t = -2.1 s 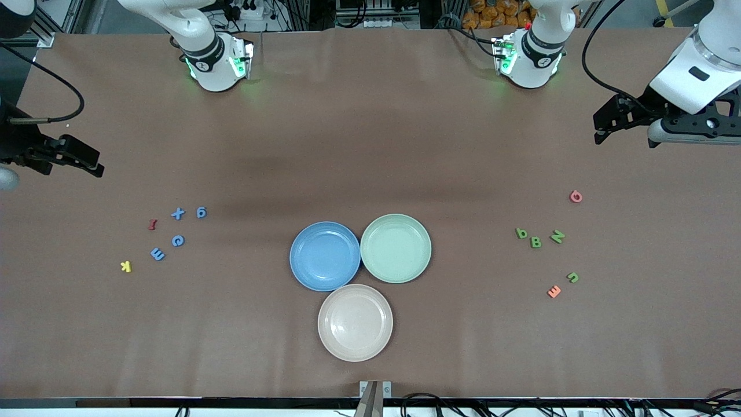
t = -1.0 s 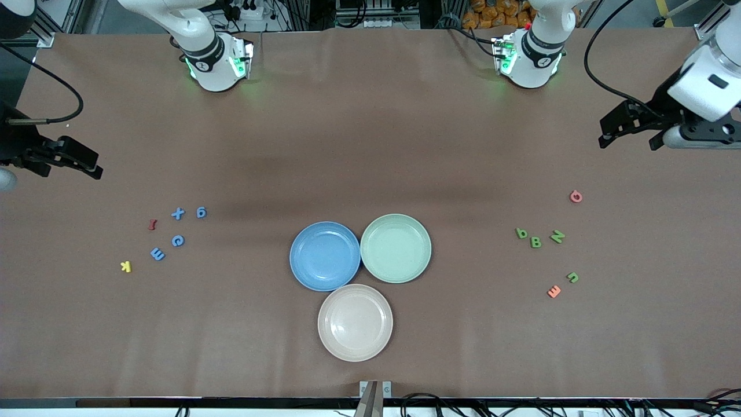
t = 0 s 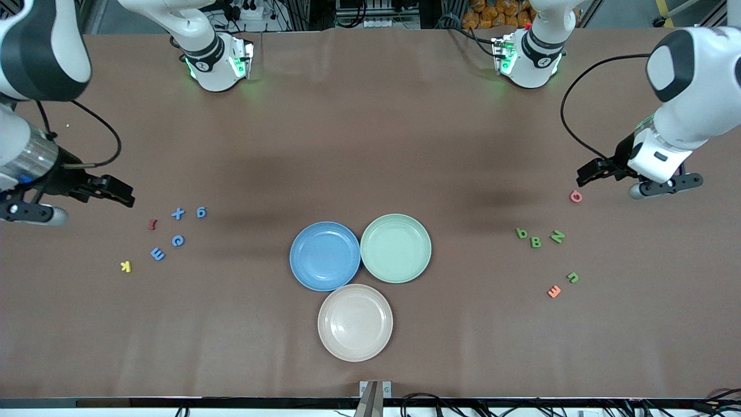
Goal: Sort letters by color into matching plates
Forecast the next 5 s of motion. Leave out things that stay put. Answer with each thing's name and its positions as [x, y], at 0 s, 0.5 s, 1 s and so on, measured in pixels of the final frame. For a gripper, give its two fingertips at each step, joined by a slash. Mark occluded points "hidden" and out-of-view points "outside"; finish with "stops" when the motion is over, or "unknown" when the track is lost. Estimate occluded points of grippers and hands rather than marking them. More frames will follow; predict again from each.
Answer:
green letter N: [557, 236] [557, 236] [557, 236] [557, 236] [557, 236] [557, 236] [557, 236] [557, 238] [555, 243] [550, 249] [511, 249]
robot's left gripper: [580, 184]/[614, 177] [566, 204]/[592, 190] [562, 224]/[581, 205] [556, 235]/[572, 213] [557, 243]/[571, 219] [553, 246]/[567, 223] [552, 247]/[566, 224] [553, 246]/[562, 229] [556, 243]/[561, 234] [549, 255]/[555, 247] [507, 254]/[515, 247]
robot's right gripper: [89, 198]/[130, 202] [129, 208]/[165, 214] [164, 206]/[196, 209] [179, 209]/[210, 209] [181, 212]/[209, 207] [187, 213]/[214, 208] [192, 213]/[216, 209] [193, 212]/[205, 210] [193, 212]/[202, 210] [194, 212]/[202, 210] [201, 219]/[209, 218]

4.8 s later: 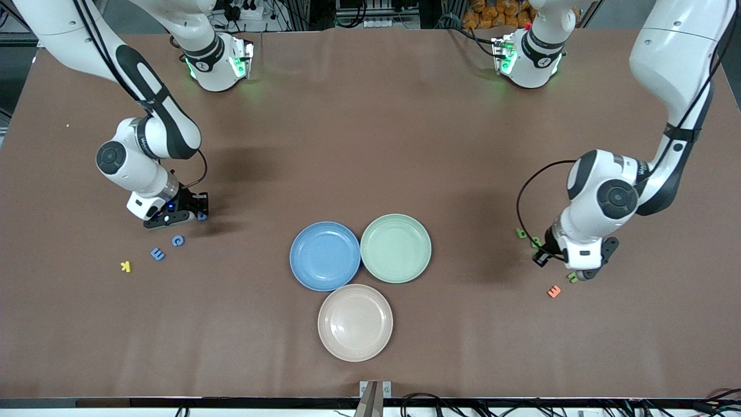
blue lowercase letter g: [203, 215] [221, 227] [257, 231] [302, 240] [318, 248] stops
green letter N: [541, 255] [478, 243] [433, 234] [412, 236] stops
robot's left gripper: [536, 259]/[542, 251] [477, 246]/[484, 239] [435, 239]/[443, 232] [411, 238]/[419, 231] [406, 246]/[428, 232] [434, 253]/[460, 236] [463, 245]/[489, 230] [489, 238]/[514, 224] [499, 239]/[524, 225] stops
robot's right gripper: [198, 214]/[205, 212] [214, 223]/[222, 222] [254, 228]/[262, 228] [305, 236]/[313, 234] [315, 247]/[328, 245] [281, 259]/[311, 254] [220, 263]/[251, 253] [175, 252]/[204, 242] [167, 240]/[196, 234] [162, 230]/[190, 224] [167, 221]/[195, 216]

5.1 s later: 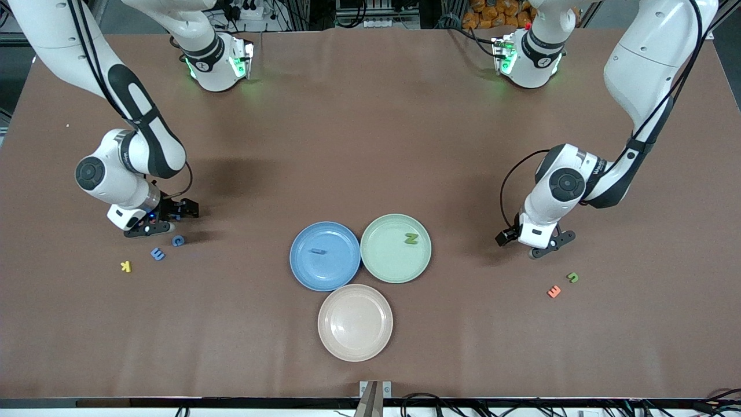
blue letter X: [178, 213] [178, 213] [178, 213] [178, 213] [176, 214] [176, 214] [181, 218] [215, 226] [255, 234] [293, 242] [319, 251]
robot's left gripper: [503, 243]/[527, 230] [512, 242]/[520, 237] [512, 242]/[520, 238] [500, 245]/[508, 240] [463, 247]/[471, 242] [412, 242]/[420, 237] [392, 239]/[400, 234] [387, 243]/[404, 230] [409, 254]/[433, 238] [451, 260]/[478, 248] [478, 250]/[508, 243]
robot's right gripper: [168, 219]/[196, 214] [170, 216]/[195, 211] [171, 217]/[186, 213] [171, 217]/[184, 213] [172, 216]/[184, 213] [172, 216]/[183, 213] [175, 219]/[187, 216] [196, 226]/[208, 224] [243, 232]/[255, 231] [290, 242]/[303, 241] [312, 251]/[325, 250]

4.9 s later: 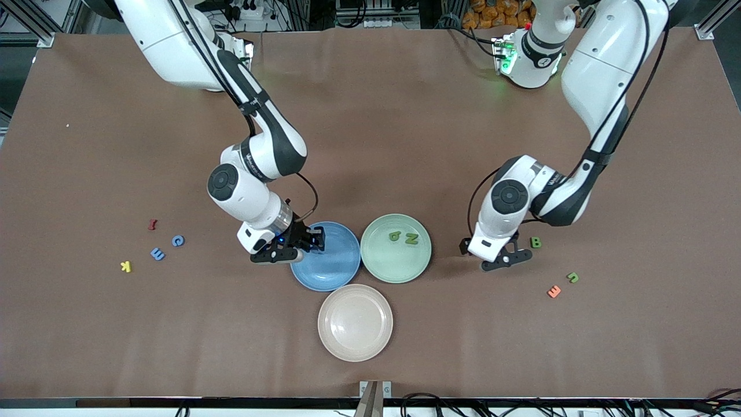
green letter B: [535, 242] hidden hidden hidden [535, 242] [535, 242] [535, 242] [535, 242] [532, 245] [522, 248] [479, 245]
robot's left gripper: [470, 252]/[500, 244] [499, 244]/[531, 242] [502, 237]/[533, 237] [508, 232]/[539, 234] [518, 235]/[548, 237] [521, 236]/[551, 237] [521, 237]/[551, 238] [524, 240]/[546, 241] [531, 242]/[539, 242] [516, 247]/[525, 246] [476, 244]/[485, 242]
robot's right gripper: [310, 249]/[322, 248] [295, 257]/[323, 252] [250, 261]/[280, 252] [192, 255]/[223, 248] [161, 246]/[191, 249] [157, 241]/[184, 249] [158, 239]/[184, 249] [164, 240]/[186, 248] [168, 239]/[185, 245] stops

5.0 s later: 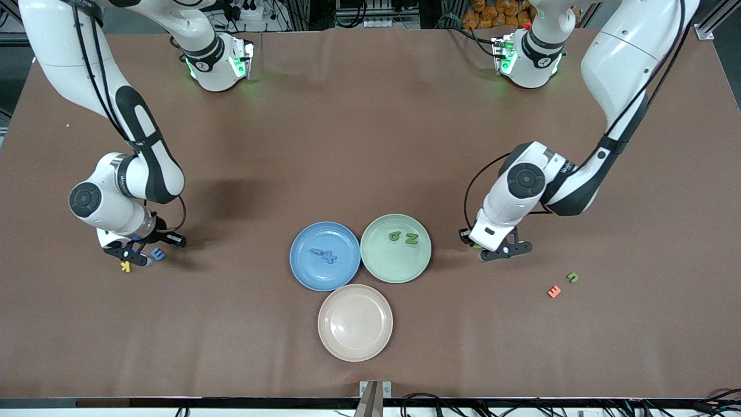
green letter B: [476, 244] [444, 239] [414, 241] [408, 250] stops
robot's left gripper: [472, 243]/[481, 242] [437, 239]/[445, 236] [404, 238]/[412, 234] [403, 243]/[424, 233] [437, 247]/[467, 238] [495, 264]/[526, 256] [541, 271]/[573, 262] [583, 271]/[613, 257] [571, 279]/[597, 264] [569, 284]/[594, 269] [567, 286]/[591, 270]
robot's right gripper: [173, 240]/[183, 243] [191, 247]/[202, 249] [239, 253]/[251, 253] [288, 249]/[299, 246] [312, 254]/[324, 250] [295, 266]/[319, 254] [277, 273]/[306, 256] [221, 279]/[249, 259] [156, 276]/[183, 256] [138, 271]/[163, 249] [143, 267]/[167, 246]

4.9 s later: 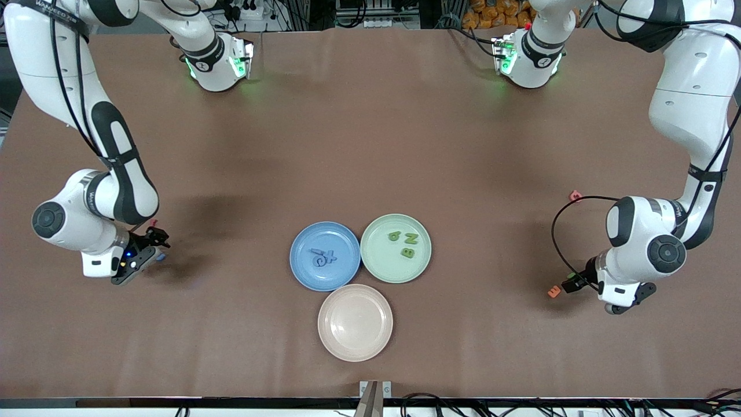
blue letter E: [157, 254] [157, 254] [157, 254] [168, 256] [178, 258] [195, 260] [247, 256] [293, 251] [318, 252] [325, 256] [328, 259]
robot's left gripper: [567, 286]/[591, 270] [567, 286]/[591, 270] [566, 286]/[588, 268] [565, 285]/[586, 266] [564, 285]/[585, 267] [571, 280]/[578, 274] [572, 285]/[580, 278] [563, 291]/[571, 284] [502, 286]/[509, 278] [444, 274]/[451, 266] [413, 260]/[421, 252]
robot's right gripper: [142, 267]/[166, 246] [146, 265]/[170, 244] [151, 263]/[165, 250] [154, 262]/[161, 255] [163, 263]/[171, 257] [190, 266]/[199, 262] [244, 261]/[253, 258] [287, 253]/[296, 250] [308, 254]/[319, 250] [285, 265]/[314, 251] [229, 286]/[259, 269]

